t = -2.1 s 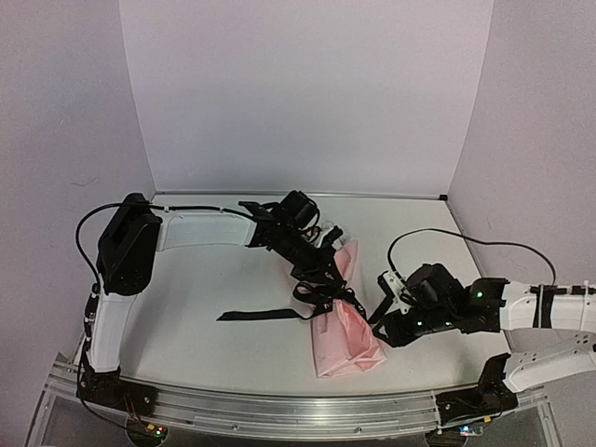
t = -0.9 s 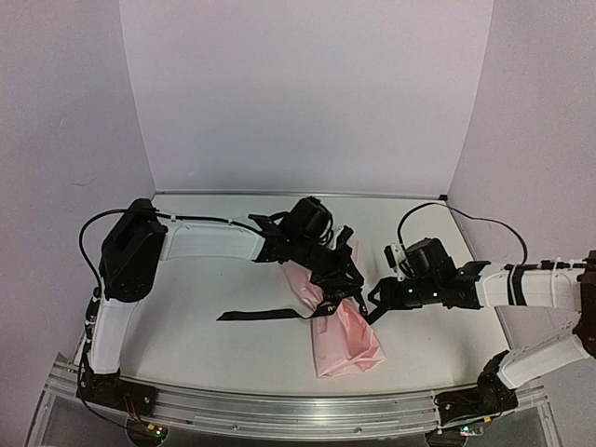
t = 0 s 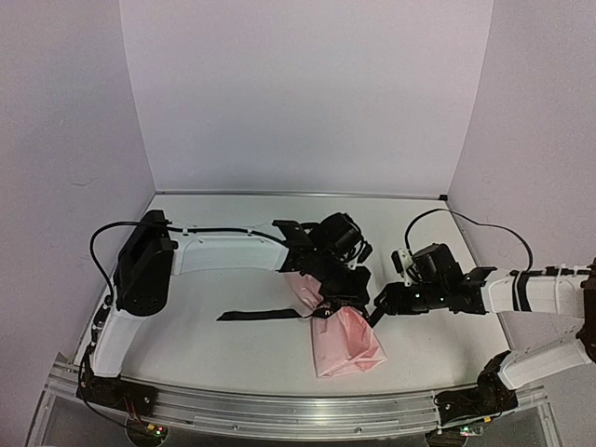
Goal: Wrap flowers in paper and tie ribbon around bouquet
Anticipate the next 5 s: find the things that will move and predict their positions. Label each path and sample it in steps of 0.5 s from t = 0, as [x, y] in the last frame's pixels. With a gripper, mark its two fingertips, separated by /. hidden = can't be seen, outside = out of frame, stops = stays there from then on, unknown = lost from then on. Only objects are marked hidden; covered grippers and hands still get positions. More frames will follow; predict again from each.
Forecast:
left gripper: [363, 307]/[369, 303] [354, 285]/[359, 281] [347, 271]/[351, 269] [342, 273]/[346, 270] [340, 273]/[344, 270] [337, 277]/[341, 274] [333, 282]/[337, 279] [329, 287]/[332, 284] [328, 274]/[331, 271] [328, 275]/[331, 272] [329, 282]/[332, 279]
right gripper: [373, 301]/[375, 305] [370, 297]/[372, 301] [360, 293]/[363, 298] [337, 287]/[342, 294] [323, 290]/[328, 299] [321, 290]/[327, 300] [322, 290]/[328, 300] [322, 290]/[329, 299] [329, 287]/[335, 295] stops

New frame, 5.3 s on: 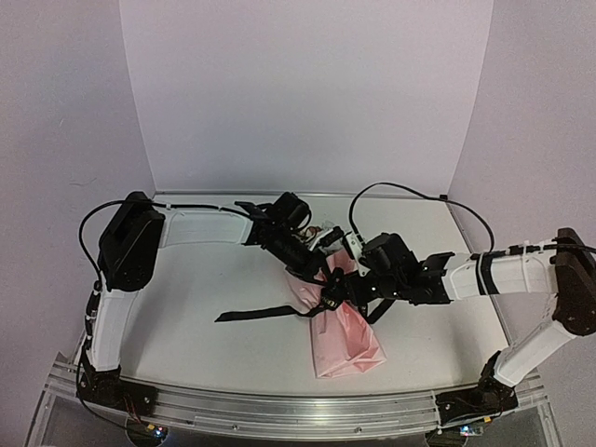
black ribbon: [311, 300] [311, 299] [310, 299] [309, 299] [308, 299] [308, 301] [307, 302] [307, 302] [307, 301] [304, 300] [296, 299]
left gripper: [329, 285]/[332, 282] [329, 281]/[332, 278] [329, 282]/[332, 279] [329, 282]/[332, 279] [329, 281]/[333, 278] [333, 288]/[338, 283] [335, 293]/[342, 288] [335, 293]/[341, 288] [334, 292]/[339, 288] [324, 290]/[328, 287] [300, 289]/[304, 286]

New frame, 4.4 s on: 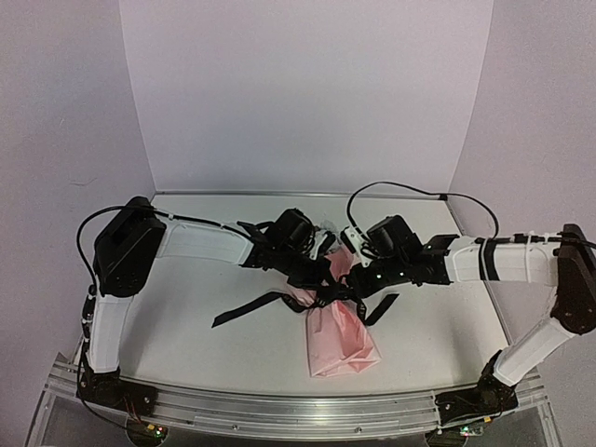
bouquet in pink paper: [329, 302] [323, 302] [318, 303] [317, 304] [324, 307] [318, 307] [313, 306] stops
black ribbon: [306, 300] [298, 300] [290, 299] [286, 300] [290, 302] [286, 302] stops
left gripper: [331, 291]/[334, 287] [307, 290]/[310, 286] [283, 289]/[286, 285] [263, 290]/[266, 286] [254, 293]/[257, 290] [253, 292]/[255, 288] [256, 288]/[259, 284] [260, 285]/[263, 281] [262, 283]/[264, 280] [264, 280]/[266, 277] [265, 279]/[267, 276]
right gripper: [340, 285]/[344, 291] [337, 291]/[340, 297] [334, 298]/[336, 303] [337, 304]/[339, 309] [339, 308]/[341, 313] [324, 304]/[325, 309] [315, 301]/[317, 307] [317, 303]/[321, 310] [341, 316]/[345, 321] [352, 327]/[356, 331] [342, 321]/[346, 324]

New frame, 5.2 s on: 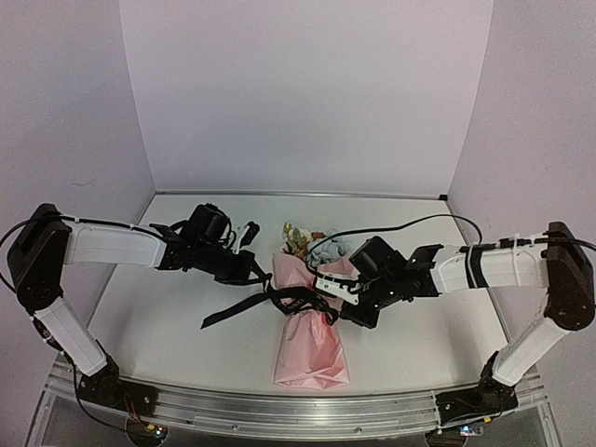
left gripper: [265, 279]/[267, 277] [277, 267]/[279, 264] [277, 259]/[279, 256] [266, 276]/[268, 272] [274, 298]/[277, 292] [276, 300]/[280, 292] [281, 298]/[286, 289] [285, 297]/[291, 289] [286, 302]/[292, 292] [284, 305]/[289, 299] [287, 304]/[289, 300]
right gripper: [339, 315]/[343, 318] [358, 309]/[360, 314] [372, 313]/[374, 317] [383, 315]/[385, 318] [391, 318]/[393, 322] [396, 318]/[397, 323] [404, 320]/[404, 325] stops

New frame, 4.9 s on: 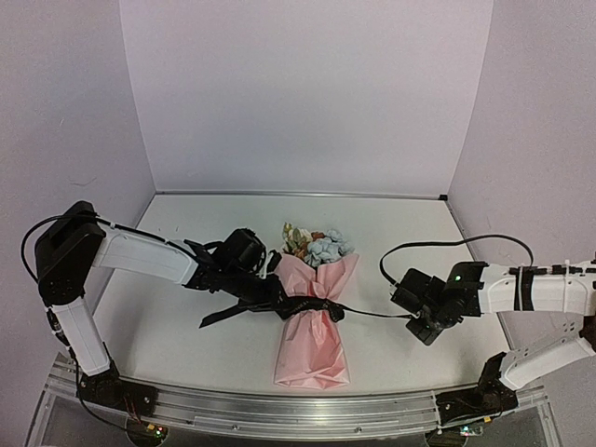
black ribbon: [292, 305] [295, 305] [298, 305] [300, 305] [298, 304] [291, 302] [284, 301] [277, 300] stops
left gripper: [286, 305]/[289, 301] [291, 297]/[293, 293] [295, 289]/[298, 286] [299, 283]/[302, 280] [296, 284]/[298, 281] [279, 286]/[282, 282] [265, 285]/[268, 281] [250, 284]/[253, 280] [252, 286]/[255, 282] stops
right gripper: [407, 320]/[407, 326] [379, 317]/[381, 326] [350, 313]/[355, 326] [327, 309]/[334, 325] [324, 305]/[330, 319] [331, 304]/[335, 311] [324, 308]/[327, 314] [318, 312]/[319, 318] [322, 310]/[325, 315] [326, 309]/[330, 313] [323, 307]/[329, 312]

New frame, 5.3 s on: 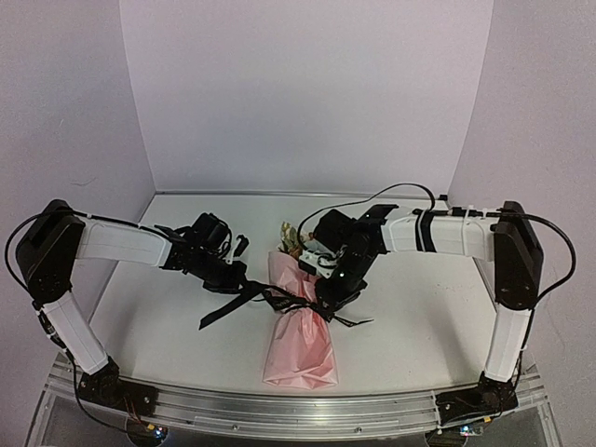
bouquet in pink paper: [304, 307] [304, 307] [306, 306] [307, 306] [301, 309] [294, 312] [290, 315] [290, 315] [290, 315] [291, 313] [297, 305]
black ribbon: [277, 301] [277, 301] [277, 299] [276, 299] [270, 301] [265, 304] [261, 305] [260, 305] [259, 304] [259, 302] [261, 298]
left gripper: [255, 289]/[258, 285] [255, 289]/[258, 285] [255, 291]/[257, 287] [253, 292]/[255, 288] [244, 289]/[247, 285] [235, 286]/[238, 282] [229, 283]/[232, 280] [229, 281]/[231, 277] stops
right gripper: [319, 306]/[326, 313] [319, 306]/[323, 310] [321, 301]/[325, 305] [322, 299]/[326, 303] [316, 309]/[320, 313] [311, 318]/[314, 322] [307, 325]/[310, 329] [307, 323]/[312, 328] [308, 322]/[313, 328] [307, 315]/[312, 321] [301, 294]/[306, 297]

